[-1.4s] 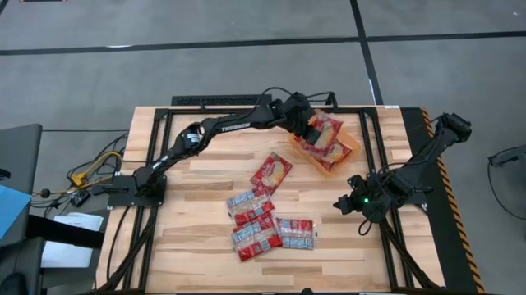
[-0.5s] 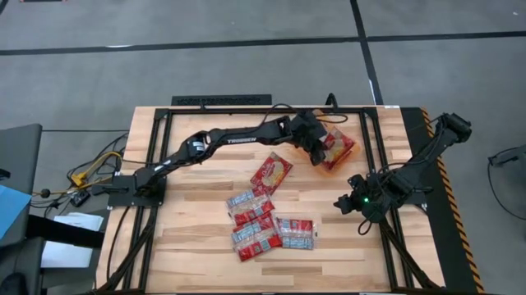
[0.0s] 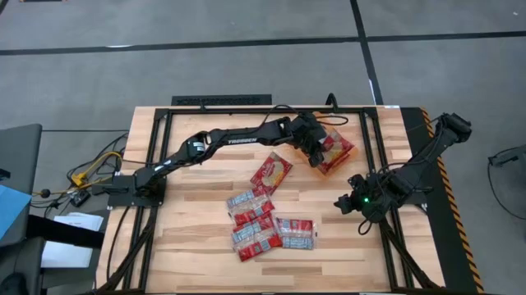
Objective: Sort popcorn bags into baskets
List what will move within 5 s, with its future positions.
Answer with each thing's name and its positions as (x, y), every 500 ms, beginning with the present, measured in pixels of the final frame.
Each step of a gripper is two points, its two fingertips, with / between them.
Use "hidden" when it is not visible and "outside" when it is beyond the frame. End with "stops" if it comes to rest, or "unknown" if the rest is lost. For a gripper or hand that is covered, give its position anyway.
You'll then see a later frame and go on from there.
red popcorn bag: (271, 173) (271, 173) (271, 173) (273, 174) (279, 177) (284, 180) (283, 179) (281, 177) (290, 143) (304, 125) (310, 129)
robot's left gripper: (326, 148)/(326, 149) (325, 145)/(328, 151) (281, 126)/(284, 133) (258, 150)/(263, 155) (259, 163)/(267, 171) (266, 177)/(270, 181) (269, 179)/(269, 179) (272, 170)/(272, 170) (280, 141)/(280, 141) (294, 122)/(294, 122) (300, 125)/(300, 125)
robot's right gripper: (334, 205)/(337, 204) (334, 204)/(338, 203) (335, 203)/(338, 202) (329, 203)/(333, 202) (323, 209)/(327, 209) (321, 212)/(325, 211) (318, 206)/(322, 205) stops

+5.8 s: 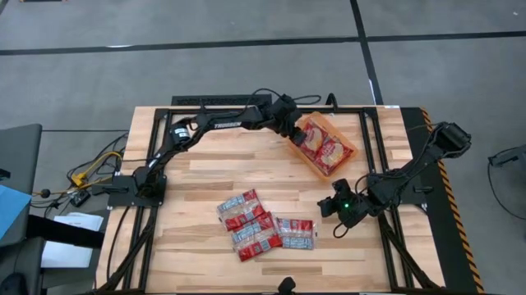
robot's left gripper: (301, 133)/(303, 134) (291, 127)/(294, 132) (297, 139)/(297, 140) (297, 145)/(297, 145) (297, 143)/(297, 143) (303, 132)/(303, 132) (295, 108)/(295, 108) (268, 88)/(268, 88) (263, 94)/(263, 94) (260, 98)/(260, 98) (227, 158)/(228, 166)
robot's right gripper: (316, 204)/(320, 203) (316, 204)/(320, 203) (316, 201)/(320, 200) (316, 201)/(320, 199) (316, 201)/(320, 199) (316, 201)/(320, 200) (305, 190)/(307, 188) (308, 141)/(309, 141) (297, 151)/(297, 151) (300, 144)/(301, 144) (306, 145)/(307, 145)

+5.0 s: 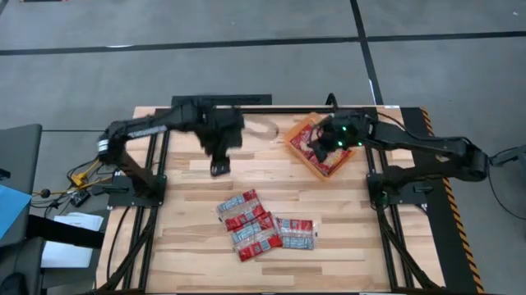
red popcorn bag: (241, 211) (241, 211) (241, 210) (243, 207) (256, 195) (284, 172) (311, 149) (322, 150) (325, 153) stops
robot's left gripper: (227, 158)/(228, 166) (232, 183)/(237, 193) (236, 196)/(240, 208) (242, 201)/(243, 201) (260, 176)/(260, 176) (281, 142)/(281, 142) (310, 132)/(310, 132) (326, 137)/(326, 137) (327, 137)/(327, 137) (329, 139)/(331, 141) (317, 137)/(322, 142)
robot's right gripper: (306, 145)/(307, 145) (313, 166)/(314, 165) (310, 176)/(312, 174) (310, 178)/(311, 177) (316, 166)/(317, 165) (326, 155)/(327, 154) (327, 153)/(328, 152) stops

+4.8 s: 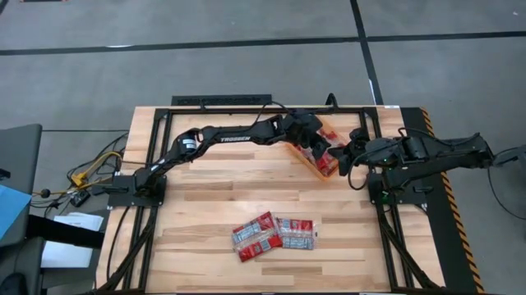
red popcorn bag: (255, 232) (255, 232) (255, 232) (255, 232) (255, 232) (255, 232) (256, 233) (259, 235) (263, 235) (264, 228) (265, 223)
red popcorn bag: (257, 241) (257, 241) (257, 241) (257, 241) (257, 241) (257, 241) (259, 242) (264, 245) (268, 246) (271, 228) (275, 191)
red popcorn bag: (295, 234) (295, 234) (295, 234) (295, 234) (295, 234) (295, 234) (296, 233) (298, 232) (301, 230) (303, 227) (303, 225)
robot's left gripper: (327, 140)/(331, 145) (291, 117)/(294, 121) (274, 96)/(277, 100) (268, 100)/(271, 105) (267, 102)/(270, 107) (240, 172)/(241, 176) (244, 209)/(245, 220) (247, 225)/(250, 239) (250, 236)/(253, 242) (257, 226)/(258, 226) (267, 191)/(267, 191)
robot's right gripper: (327, 151)/(329, 150) (325, 146)/(325, 146) (311, 138)/(311, 137) (311, 145)/(312, 145) (320, 148)/(321, 147) (328, 159)/(329, 158) (329, 171)/(330, 170) (330, 173)/(331, 172) (330, 174)/(330, 173) (330, 174)/(331, 173) (333, 168)/(334, 167)

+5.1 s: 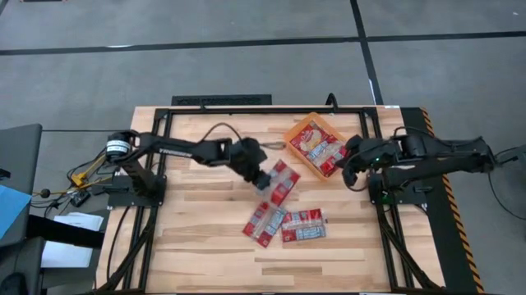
red popcorn bag: (277, 184) (289, 123) (304, 114) (306, 127) (309, 136) stops
robot's left gripper: (270, 183)/(270, 183) (280, 126)/(280, 126) (295, 114)/(296, 114) (300, 129)/(300, 130) (302, 131)/(304, 134) (289, 124)/(295, 132) (259, 172)/(262, 181) (246, 199)/(251, 209) (250, 205)/(255, 212) stops
robot's right gripper: (334, 165)/(335, 164) (338, 153)/(339, 153) (340, 144)/(340, 144) (340, 142)/(341, 142) (340, 142)/(341, 142) (340, 143)/(341, 142) (340, 152)/(341, 151) (339, 158)/(340, 157) (319, 176)/(320, 173) (291, 201)/(292, 199) (279, 215)/(284, 207)

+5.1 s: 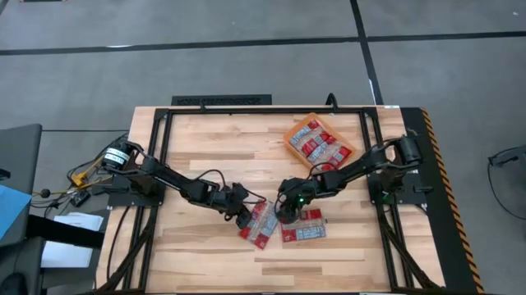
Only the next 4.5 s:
red popcorn bag: (261, 225) (255, 229) (257, 233) (258, 233) (260, 222) (262, 211) (265, 205) (268, 206) (271, 202) (274, 193)
robot's left gripper: (246, 207)/(252, 215) (249, 211)/(255, 218) (249, 213)/(255, 220) (252, 218)/(254, 221) (259, 214)/(259, 214) (261, 177)/(261, 177) (243, 182)/(246, 185) (249, 203)/(259, 210) (260, 208)/(264, 210) (272, 195)/(272, 195)
robot's right gripper: (276, 217)/(281, 209) (269, 220)/(273, 213) (270, 216)/(274, 210) (271, 218)/(273, 213) (267, 208)/(269, 204) (283, 184)/(284, 179) (292, 200)/(295, 192) (285, 206)/(289, 200) (277, 209)/(280, 204) (285, 192)/(288, 187)

